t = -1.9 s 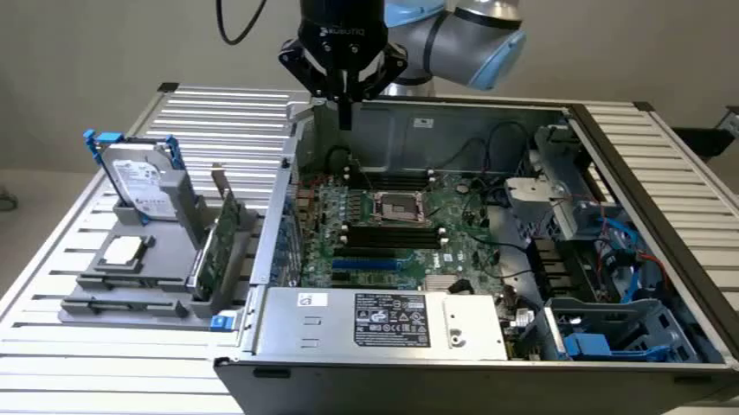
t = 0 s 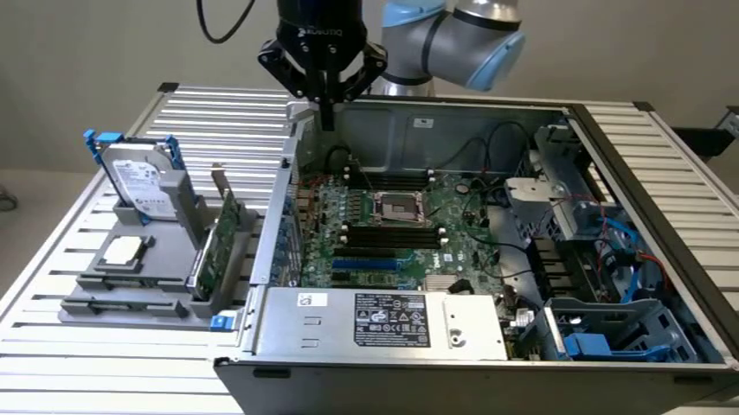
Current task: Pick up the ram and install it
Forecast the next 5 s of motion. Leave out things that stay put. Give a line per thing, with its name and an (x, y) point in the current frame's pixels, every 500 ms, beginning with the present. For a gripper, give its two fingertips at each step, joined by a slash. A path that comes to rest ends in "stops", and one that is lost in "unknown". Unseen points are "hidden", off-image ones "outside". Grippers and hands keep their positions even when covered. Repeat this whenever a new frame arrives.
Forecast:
gripper: (330, 124)/(329, 124) (310, 127)/(309, 127) (289, 130)/(289, 130) (269, 133)/(268, 133) (248, 138)/(247, 138) (232, 144)/(231, 144) (216, 150)/(216, 150) (198, 155)/(197, 155) (182, 161)/(182, 161) (170, 167)/(169, 167) (161, 173)/(161, 173)

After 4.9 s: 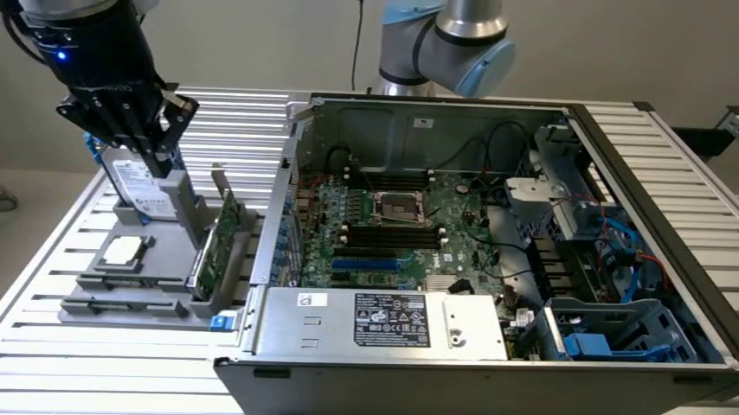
gripper: (162, 172)/(162, 172) (160, 179)/(159, 178) (157, 182)/(157, 182) (151, 183)/(150, 183) (143, 185)/(143, 185) (137, 187)/(136, 187) (132, 190)/(132, 190) (128, 195)/(128, 195) (124, 200)/(124, 200) (120, 205)/(120, 205) (116, 211)/(116, 211)

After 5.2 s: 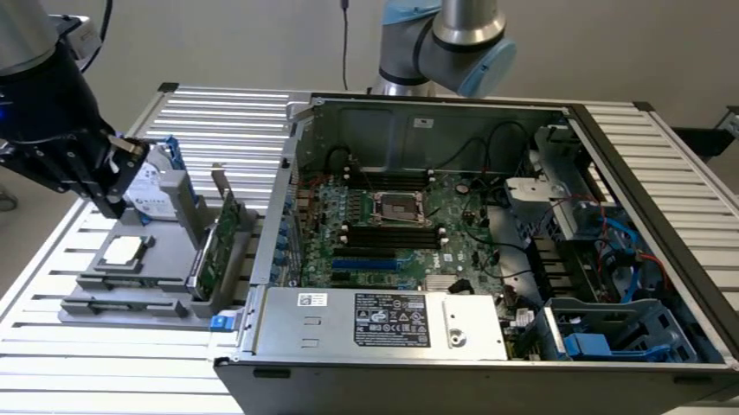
gripper: (115, 213)/(114, 213) (113, 218)/(112, 218) (114, 221)/(114, 221) (117, 222)/(116, 222) (118, 224)/(118, 224) (118, 224)/(117, 224) stops

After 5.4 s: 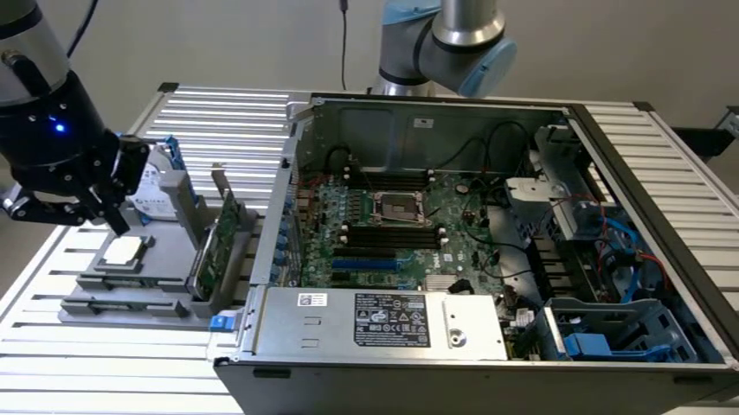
gripper: (117, 230)/(116, 231) (117, 232)/(117, 232) (116, 233)/(116, 234) (113, 238)/(112, 238) (112, 242)/(111, 242) (114, 245)/(113, 245) (115, 248)/(115, 248) (113, 249)/(113, 250) (111, 251)/(110, 251) (106, 251)/(105, 253) (108, 247)/(99, 262)

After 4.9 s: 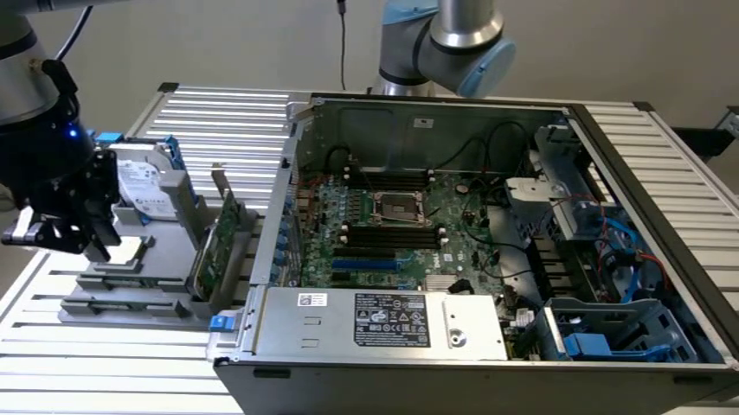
gripper: (107, 248)/(100, 260) (109, 251)/(100, 267) (110, 257)/(102, 273) (104, 263)/(96, 278) (104, 267)/(96, 282) (107, 272)/(99, 288) (110, 278)/(103, 293) (113, 283)/(105, 298) (116, 288)/(108, 303) (118, 293)/(111, 308) (122, 296)/(115, 311)

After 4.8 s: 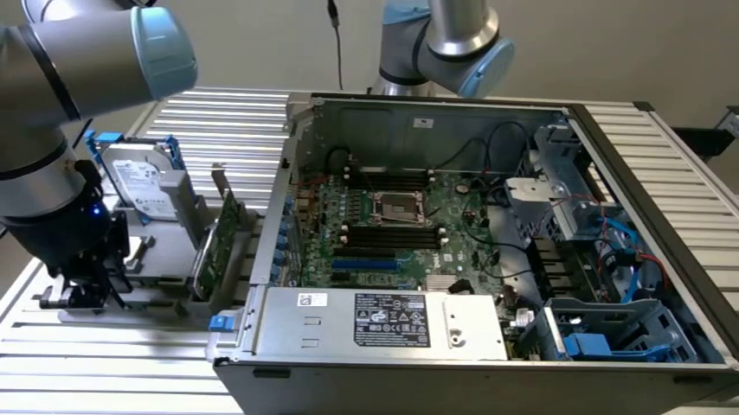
gripper: (120, 295)/(113, 310) (124, 297)/(117, 312) (125, 298)/(119, 313) (125, 299)/(118, 314) (127, 300)/(120, 315) (129, 301)/(122, 316) (131, 301)/(124, 316) (132, 301)/(125, 316) (129, 307)/(128, 311) stops

